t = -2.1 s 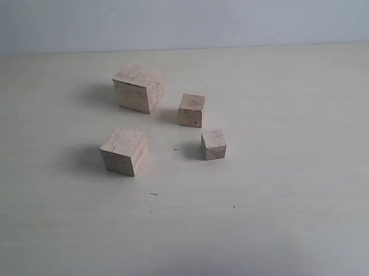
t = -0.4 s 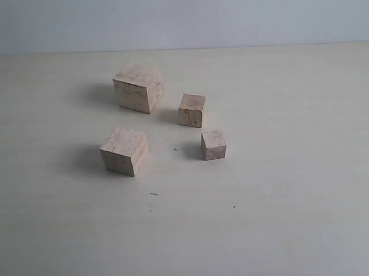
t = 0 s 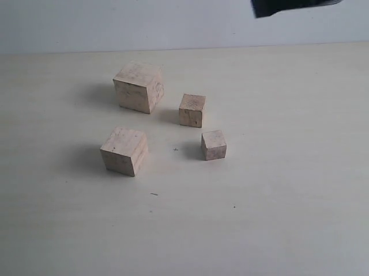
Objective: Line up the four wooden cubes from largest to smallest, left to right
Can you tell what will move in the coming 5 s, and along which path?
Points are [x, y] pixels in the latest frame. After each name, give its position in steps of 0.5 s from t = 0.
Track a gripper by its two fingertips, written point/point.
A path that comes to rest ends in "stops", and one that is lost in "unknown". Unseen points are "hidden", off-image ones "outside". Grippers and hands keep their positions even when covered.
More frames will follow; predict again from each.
largest wooden cube: [138, 87] [138, 87] [138, 87] [138, 87] [138, 87] [138, 87] [138, 87] [138, 87] [137, 88] [133, 93] [100, 96]
robot's right gripper: outside [214, 21]/[214, 20] [203, 45]/[208, 40] [212, 59]/[220, 52] [175, 77]/[202, 53] [169, 77]/[204, 50] [144, 89]/[168, 57] [137, 91]/[159, 59] [135, 99]/[156, 69] [132, 97]/[150, 74] [92, 78]/[109, 52]

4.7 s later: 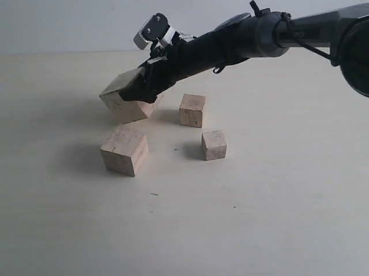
largest wooden cube: [130, 95] [79, 97] [49, 134] [99, 133] [116, 140] [116, 140] [118, 136] stops
second-largest wooden cube: [124, 151] [124, 151] [124, 151] [147, 148] [162, 146] [165, 146] stops
robot's right gripper: [123, 95]/[140, 73] [58, 94]/[75, 63] [18, 142]/[34, 101] [47, 156]/[62, 120] [98, 153]/[105, 123] [94, 146]/[102, 113] [95, 149]/[105, 112] [80, 120]/[94, 78] [148, 131]/[151, 88] [161, 154]/[163, 112] [164, 167]/[166, 133]

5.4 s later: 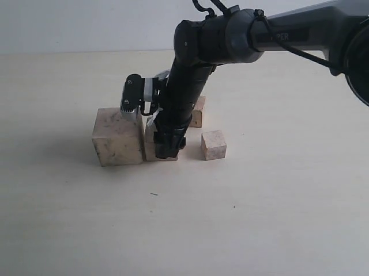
second-largest wooden cube: [161, 139] [159, 137] [157, 138] [154, 138] [153, 139] stops
robot's right gripper: [160, 157]/[163, 130] [158, 155]/[158, 128] [156, 156]/[156, 129] [153, 156]/[154, 129] [149, 158]/[151, 127] [156, 131]/[160, 96] [177, 134]/[182, 102] [172, 135]/[179, 104] [174, 100]/[186, 66] [197, 88]/[214, 60] [192, 113]/[203, 86]

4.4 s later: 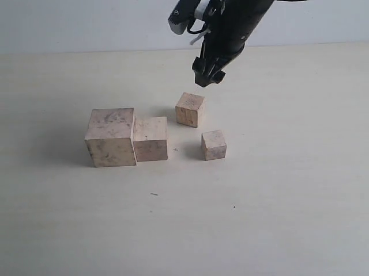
darker medium-small wooden cube: [190, 110] [190, 110] [189, 114] [187, 125] [185, 132] [183, 133] [181, 134] stops
robot's right gripper: [200, 83]/[217, 54] [192, 112]/[204, 85] [194, 120]/[202, 101] [195, 134]/[198, 115] [196, 149]/[194, 129] [190, 145]/[189, 125] [189, 146]/[188, 125] [187, 145]/[186, 125] [182, 146]/[183, 123] [181, 149]/[181, 124] [177, 138]/[180, 113]

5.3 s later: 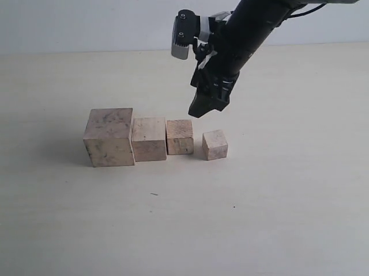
smallest wooden cube: [215, 145] [215, 145] [215, 145] [215, 145] [215, 145] [215, 145] [215, 146] [215, 146] [210, 136] [206, 136] [204, 136]
robot's right gripper: [192, 115]/[195, 87] [212, 119]/[214, 91] [216, 137]/[218, 108] [217, 137]/[215, 106] [218, 152]/[209, 123] [215, 157]/[210, 129] [215, 160]/[211, 132] [219, 158]/[215, 138] [213, 144]/[212, 125] [205, 145]/[203, 125] [208, 148]/[205, 129]

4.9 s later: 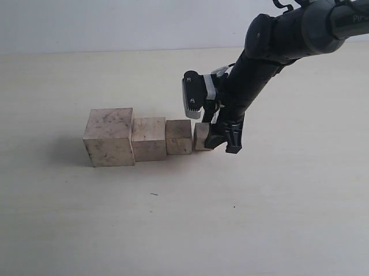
largest wooden cube: [109, 137] [108, 137] [108, 137] [106, 137] [104, 137] [104, 137] [103, 137] [100, 137] stops
second-largest wooden cube: [149, 139] [148, 139] [148, 139] [146, 139] [144, 139] [144, 139] [143, 139] [140, 139] stops
darker medium-small wooden cube: [179, 137] [178, 137] [177, 137] [175, 137] [174, 136] [174, 136] [172, 136] [170, 136] stops
smallest wooden cube: [204, 136] [202, 137] [200, 137] [198, 137] [197, 137] [197, 137] [196, 137] [193, 137] stops
robot's right gripper: [208, 147]/[205, 128] [206, 152]/[204, 133] [203, 151]/[202, 132] [197, 158]/[199, 131] [212, 144]/[214, 112] [216, 141]/[221, 112] [208, 135]/[216, 109] [208, 137]/[216, 111] [204, 138]/[213, 113] [219, 114]/[221, 112] [223, 63]/[223, 63]

